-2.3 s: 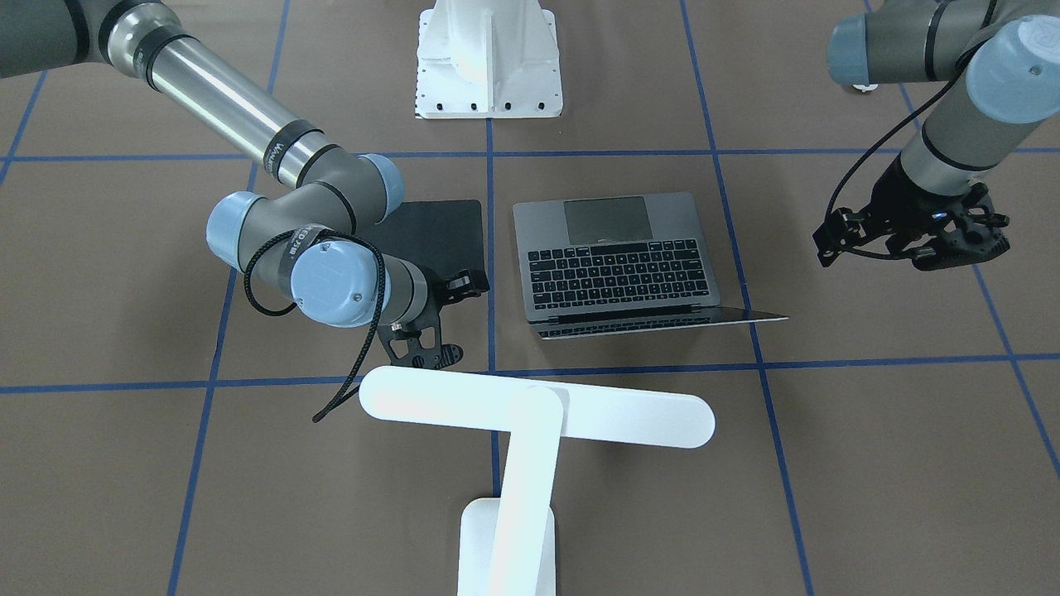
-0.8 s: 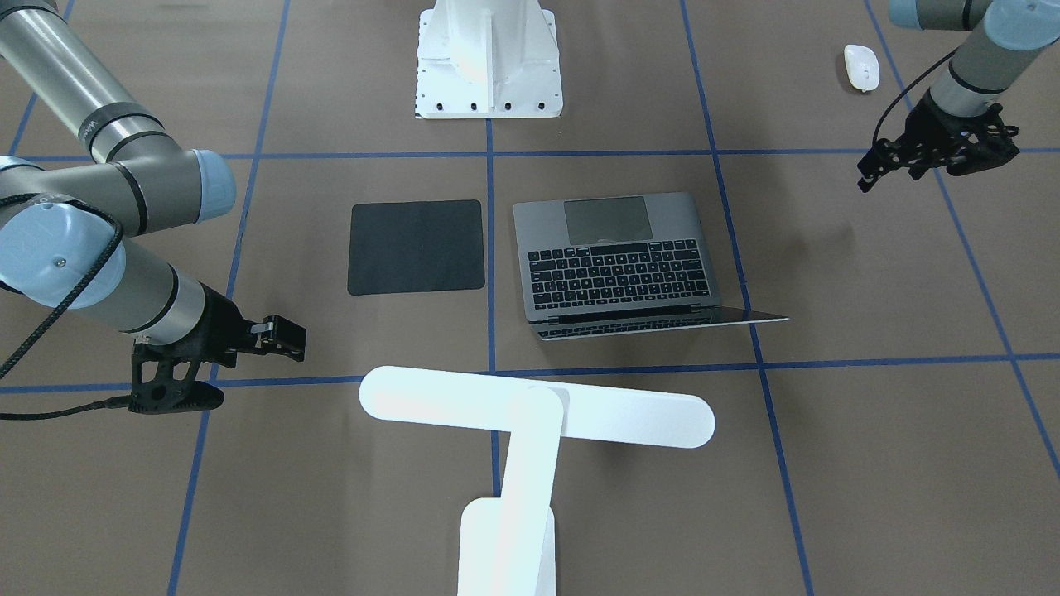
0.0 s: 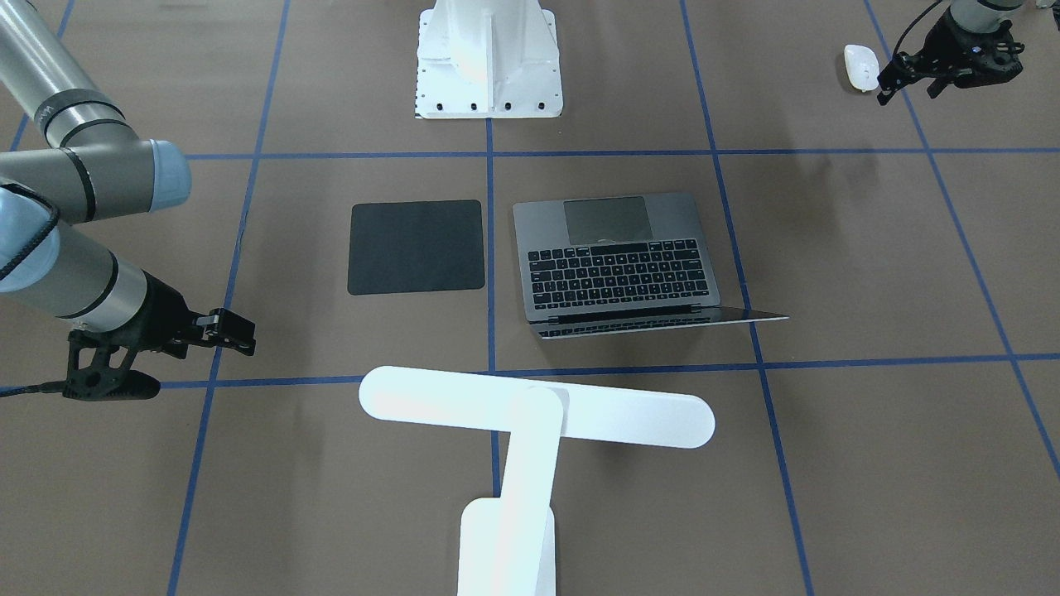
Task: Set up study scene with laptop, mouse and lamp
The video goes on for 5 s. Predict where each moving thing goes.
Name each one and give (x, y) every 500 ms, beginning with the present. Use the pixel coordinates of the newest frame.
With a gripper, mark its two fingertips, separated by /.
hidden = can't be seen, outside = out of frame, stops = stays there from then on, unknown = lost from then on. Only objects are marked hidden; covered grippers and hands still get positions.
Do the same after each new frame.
robot's left gripper: (929, 96)/(882, 102) (931, 79)/(884, 83) (911, 69)/(863, 71) (883, 57)/(837, 58) (883, 55)/(837, 55) (895, 59)/(849, 58) (886, 60)/(841, 58) (884, 61)/(839, 59) (882, 62)/(837, 60) (881, 62)/(838, 60) (868, 63)/(838, 61)
robot's right gripper: (252, 349)/(190, 352) (203, 348)/(141, 347) (195, 349)/(132, 348) (193, 350)/(130, 349) (198, 349)/(135, 348) (204, 348)/(140, 347) stops

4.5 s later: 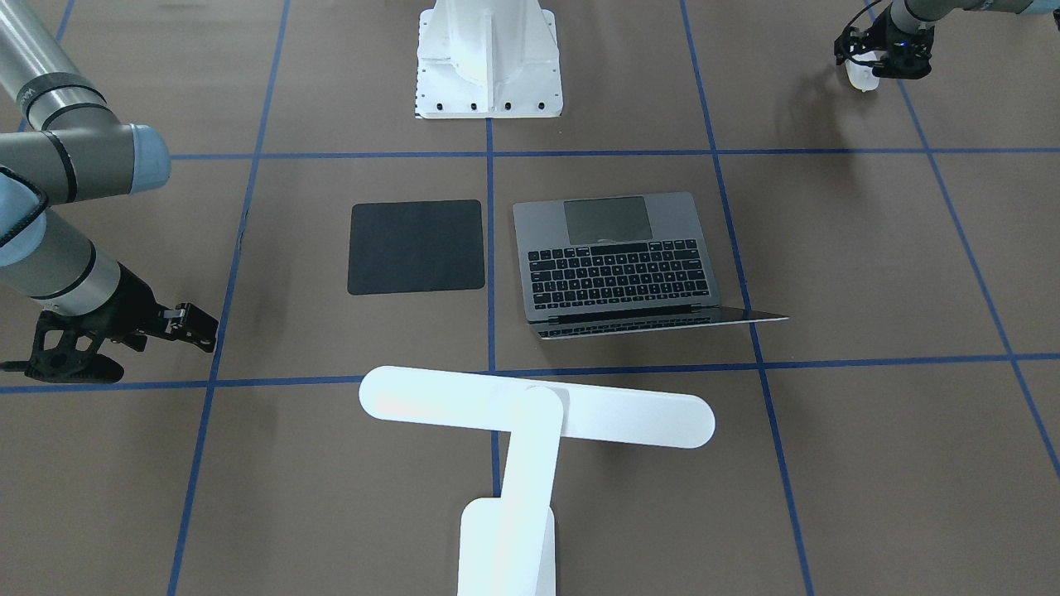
white computer mouse: (861, 68) (857, 68) (853, 60) (840, 56) (778, 74) (717, 92) (649, 116) (570, 152) (490, 189) (427, 221) (426, 239)
robot's left gripper: (880, 62)/(838, 60) (867, 63)/(838, 61) (862, 59)/(834, 58) (854, 47)/(827, 44) (812, 53)/(786, 49) (730, 77)/(704, 76) (650, 108)/(620, 108) (553, 137)/(519, 140) (488, 180)/(451, 182) (438, 224)/(400, 226) (442, 244)/(405, 245)
robot's right gripper: (210, 346)/(147, 346) (211, 345)/(148, 345) (212, 344)/(149, 344) (212, 344)/(149, 344) (212, 344)/(149, 344) (208, 346)/(145, 345) (202, 345)/(140, 344) (179, 346)/(115, 346) (138, 347)/(73, 346) (124, 348)/(59, 346) (121, 350)/(55, 347)

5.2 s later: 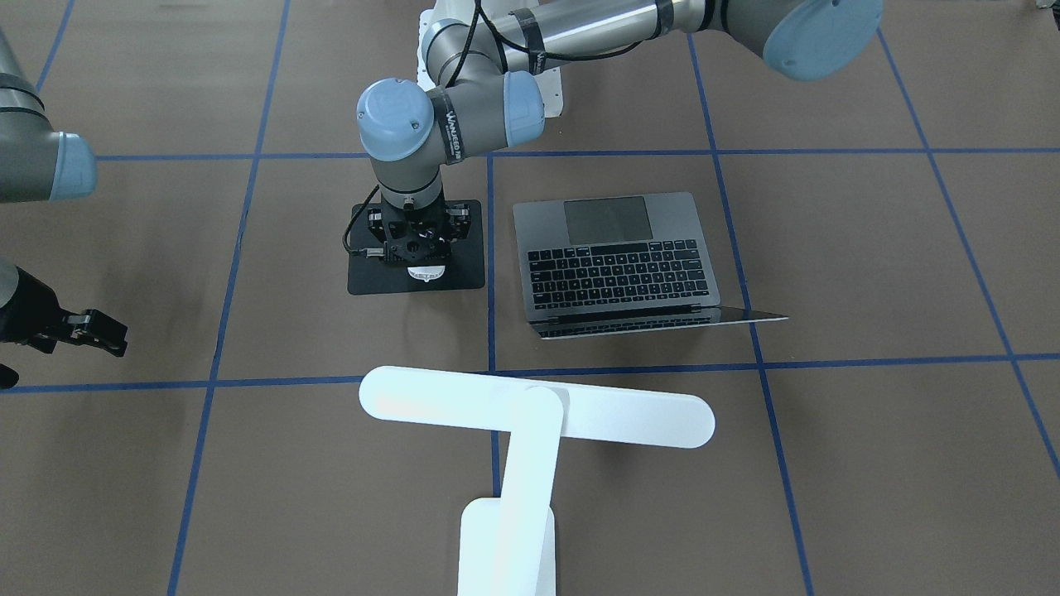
robot's left gripper: (446, 247)/(409, 248) (446, 243)/(410, 245) (444, 236)/(406, 237) (453, 231)/(398, 232) (466, 215)/(408, 216) (575, 187)/(515, 183) (753, 217)/(690, 212) (936, 243)/(869, 232) outside/(1032, 245) outside outside
robot's right gripper: (121, 350)/(55, 347) (121, 351)/(55, 348) (121, 351)/(55, 349) (121, 352)/(55, 349) (112, 355)/(46, 352) (84, 362)/(17, 356) (18, 353)/outside outside outside outside outside

